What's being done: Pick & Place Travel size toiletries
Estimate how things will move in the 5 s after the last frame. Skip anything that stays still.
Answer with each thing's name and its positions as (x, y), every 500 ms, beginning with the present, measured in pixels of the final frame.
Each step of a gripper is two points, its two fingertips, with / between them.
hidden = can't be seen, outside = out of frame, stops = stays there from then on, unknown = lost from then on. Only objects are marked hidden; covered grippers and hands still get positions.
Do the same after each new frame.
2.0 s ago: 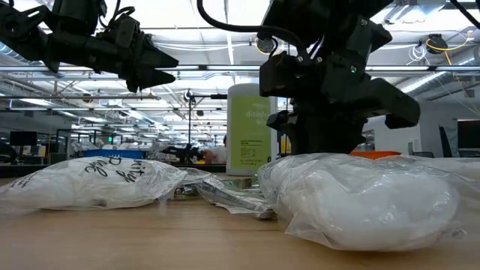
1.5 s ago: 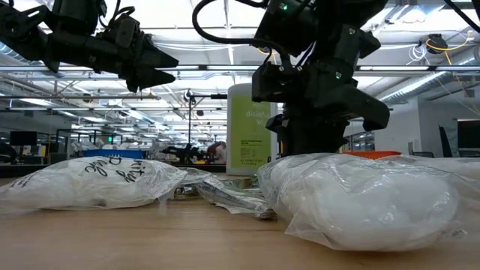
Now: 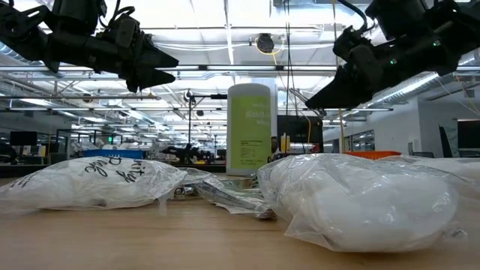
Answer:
small metal nail clipper: (307, 103) (311, 107) (314, 111) (340, 120) (365, 134) hidden hidden hidden hidden hidden hidden
robot's right gripper: (304, 103)/(305, 105) (307, 105)/(309, 106) (310, 110)/(312, 111) (333, 119)/(336, 119) (364, 132)/(367, 132) (370, 140)/(375, 139) (367, 141)/(378, 138) (306, 101)/(311, 107) (287, 97)/(285, 105) (242, 161)/(234, 156) (260, 195)/(251, 190)

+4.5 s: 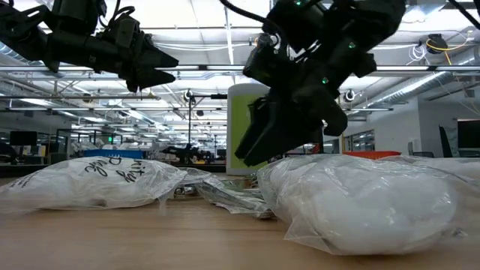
small metal nail clipper: (255, 182) (255, 182) (257, 182) (259, 181) (259, 181) (259, 181) (259, 181) (259, 181) (259, 181) (263, 172) (267, 162)
robot's right gripper: (242, 161)/(234, 156) (260, 195)/(251, 190) (284, 195)/(277, 190) (281, 194)/(278, 189) (279, 192)/(277, 190) (278, 192)/(277, 190) (278, 192)/(277, 190) (277, 191)/(276, 190) (276, 191)/(275, 190) (272, 189)/(272, 188) (270, 170)/(269, 170)

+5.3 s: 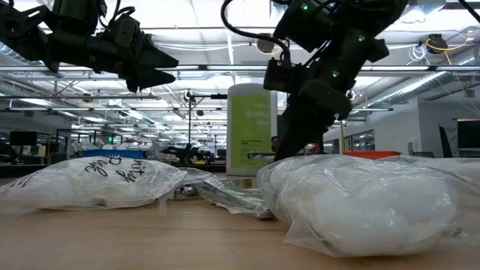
small metal nail clipper: (270, 156) (296, 143) (322, 130) (347, 121) (363, 130) hidden hidden hidden hidden hidden hidden
robot's right gripper: (274, 160)/(274, 160) (300, 129)/(300, 129) (322, 115)/(324, 116) (344, 120)/(346, 120) (364, 131)/(367, 131) (365, 132)/(371, 131) (332, 123)/(339, 125) (302, 25)/(294, 42) (261, 109)/(258, 119) (215, 146)/(213, 150) (224, 205)/(220, 195)

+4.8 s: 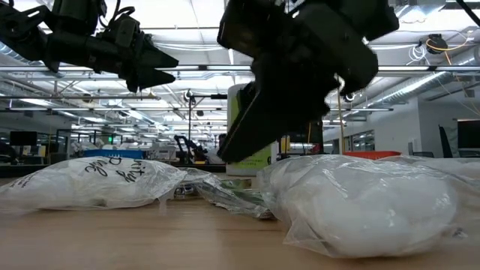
large metal nail clipper: (199, 191) (204, 187) (215, 186) stops
plastic-wrapped metal tweezers: (234, 198) (211, 205) stops
robot's right gripper: (222, 160)/(218, 160) (243, 205)/(239, 193) (266, 162)/(263, 158) (290, 194)/(267, 185) (256, 155)/(255, 140) (304, 161)/(291, 151) (322, 200)/(308, 193) (331, 184)/(313, 179) (328, 190)/(311, 185) (320, 189)/(309, 186) (311, 190)/(303, 188)

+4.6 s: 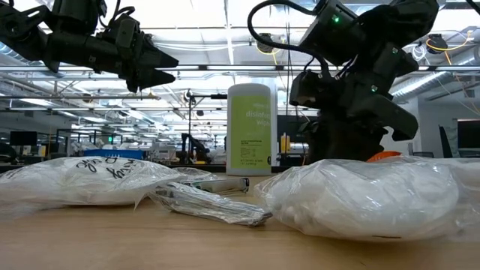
small clear-wrapped toiletry: hidden hidden hidden hidden hidden hidden (317, 122) (325, 119) (348, 126) hidden hidden
robot's right gripper: (315, 188)/(304, 186) (312, 188)/(304, 188) (306, 197)/(299, 195) (307, 200)/(302, 198) (303, 198)/(300, 197) (304, 179)/(301, 179) (309, 125)/(306, 127) (319, 117)/(318, 118) (338, 124)/(340, 124) (360, 130)/(363, 129) (364, 130)/(370, 129)

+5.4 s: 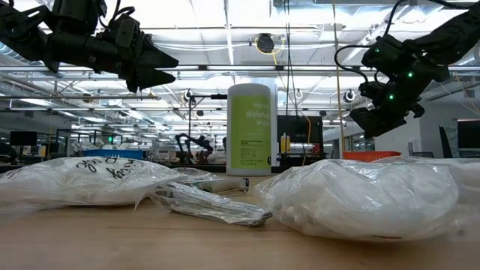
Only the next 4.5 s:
large metal nail clipper: (215, 186) (215, 186) (215, 186) (215, 186) (215, 186) (215, 186) (207, 186) (199, 186) (208, 185) (243, 98)
robot's left gripper: (177, 78)/(179, 64) (177, 78)/(179, 64) (177, 78)/(179, 64) (177, 76)/(180, 54) (174, 89)/(168, 57) (198, 113)/(190, 83) (212, 189)/(207, 179) (192, 201)/(195, 200) (197, 201)/(199, 201) (254, 96)/(254, 96)
robot's right gripper: (365, 135)/(372, 133) (348, 133)/(354, 133) (313, 77)/(311, 86) (316, 59)/(312, 65) (335, 39)/(331, 44) stops

